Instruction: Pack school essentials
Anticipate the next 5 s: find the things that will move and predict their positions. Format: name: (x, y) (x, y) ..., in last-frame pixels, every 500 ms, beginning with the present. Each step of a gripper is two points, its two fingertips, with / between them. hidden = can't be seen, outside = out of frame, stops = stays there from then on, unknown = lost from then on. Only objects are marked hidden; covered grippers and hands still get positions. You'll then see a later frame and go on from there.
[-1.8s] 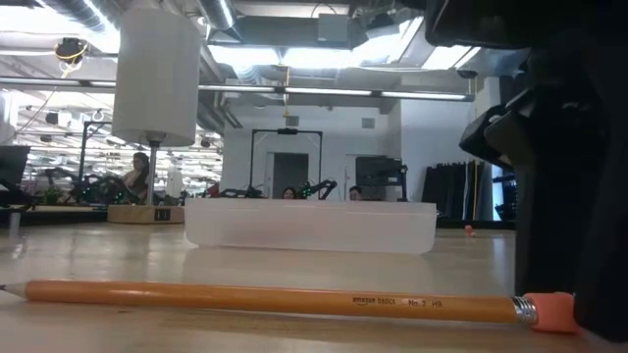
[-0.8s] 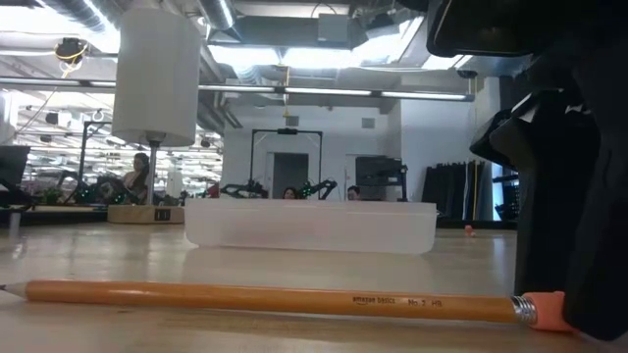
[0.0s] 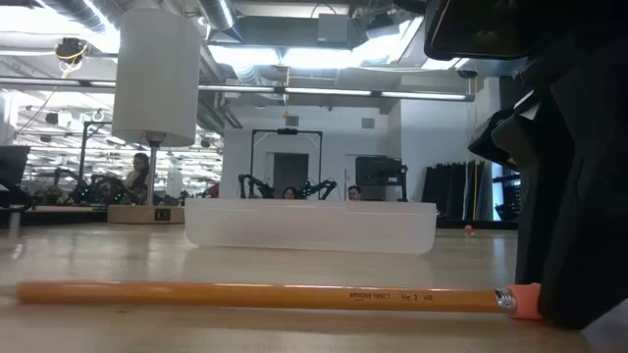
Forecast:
pencil with orange eraser cap: (285, 296) (294, 293) (259, 263) (224, 148) (277, 112) (310, 144) (318, 167) (323, 186) (310, 186) (300, 187) (299, 191)
translucent plastic pencil box: (310, 226) (310, 226) (310, 226) (310, 226) (310, 226) (310, 226) (310, 226) (310, 226) (304, 225) (299, 225) (297, 225)
robot's right gripper: outside outside/(531, 346) (492, 260)/(484, 256) (435, 170)/(431, 173) (398, 99)/(398, 100) (399, 140)/(399, 139) (387, 159)/(388, 158) (413, 164)/(413, 162) (386, 165)/(386, 163) (388, 167)/(388, 166) (384, 173)/(384, 172)

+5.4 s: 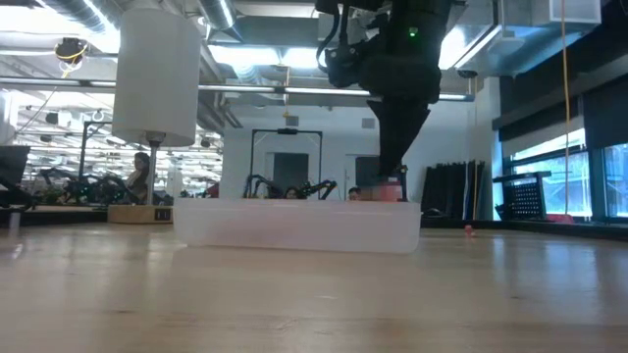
robot's left gripper: outside outside outside (183, 10)/outside (184, 13)/(181, 2) (185, 12)/(181, 2) (177, 4)/outside stops
robot's right gripper: (385, 174)/(386, 173) (402, 168)/(403, 166) (411, 114)/(415, 114) (441, 134)/(448, 134) (446, 145)/(455, 146) (447, 146)/(456, 146) (447, 151)/(456, 151) (446, 171)/(459, 170) (439, 175)/(457, 175) (454, 190)/(471, 187) (480, 174)/(494, 169)

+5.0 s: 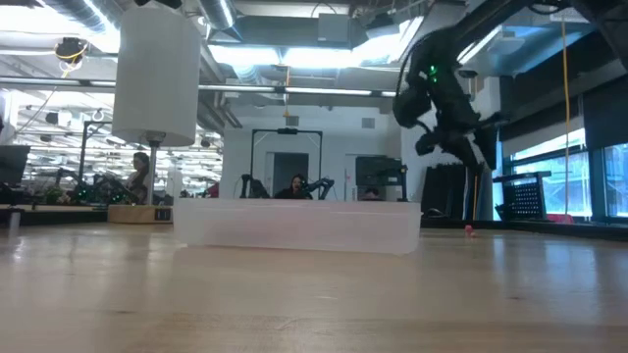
pencil with pink eraser cap: (470, 231) (470, 231) (470, 231) (470, 231) (470, 231) (470, 231) (470, 231) (472, 232) (482, 232) (482, 228) (482, 224)
robot's right gripper: (480, 174)/(494, 169) (473, 149)/(489, 146) (460, 174)/(477, 174) (459, 206)/(475, 206) (466, 222)/(482, 221) (462, 222)/(477, 222) (464, 232)/(481, 233) (467, 233)/(477, 233) (469, 233)/(473, 233) (467, 233)/(471, 233) (449, 222)/(453, 222)

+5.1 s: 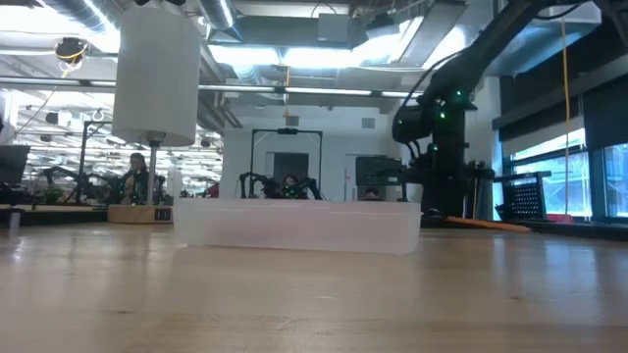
pencil with pink eraser cap: (482, 224) (450, 181) (398, 162) (345, 142) (333, 162) (329, 166) (323, 191) hidden hidden hidden hidden
robot's left gripper: (182, 1)/outside (182, 1)/outside (183, 2)/outside (184, 3)/outside (186, 3)/outside (185, 3)/outside (185, 3)/outside (185, 3)/outside (183, 6)/outside (155, 32)/(159, 20) (58, 31)/(64, 12)
robot's right gripper: (444, 219)/(448, 219) (406, 178)/(409, 178) (336, 120)/(338, 120) (275, 72)/(277, 75) (270, 121)/(272, 122) (271, 130)/(273, 132) (272, 134)/(275, 136) (272, 134)/(275, 137) (290, 96)/(293, 99) (321, 84)/(322, 87) (322, 74)/(322, 76)

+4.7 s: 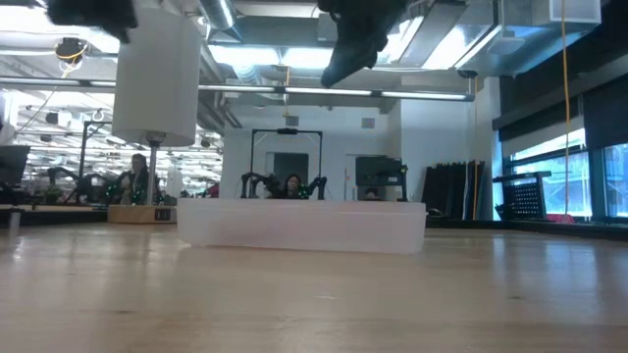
robot's left gripper: (125, 40)/(131, 28) outside outside outside outside outside outside outside outside outside outside
robot's right gripper: (324, 83)/(324, 85) (322, 67)/(322, 69) outside/(338, 4) stops

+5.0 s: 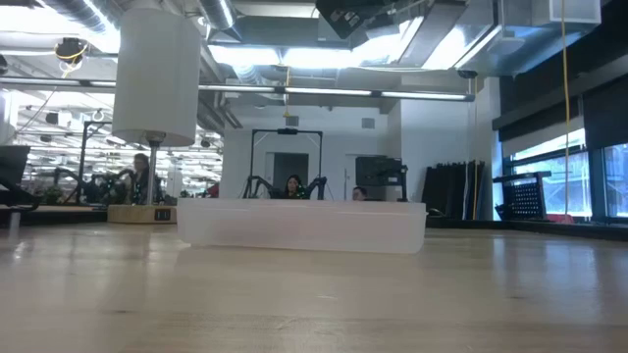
yellow and green crayon box: hidden hidden hidden hidden (50, 84) (174, 60) (221, 73) (252, 106) (263, 144) (260, 182) (257, 189)
robot's left gripper: outside outside outside outside (57, 115)/(60, 85) (215, 79)/(197, 52) (246, 90)/(226, 78) (270, 115)/(251, 112) (288, 158)/(270, 165) (285, 183)/(267, 194) (281, 191)/(261, 200)
robot's right gripper: outside/(335, 2) outside/(334, 2) outside/(334, 2) outside/(334, 2) outside/(333, 1) outside/(333, 1) (343, 30)/(341, 32) (387, 25)/(386, 26) stops

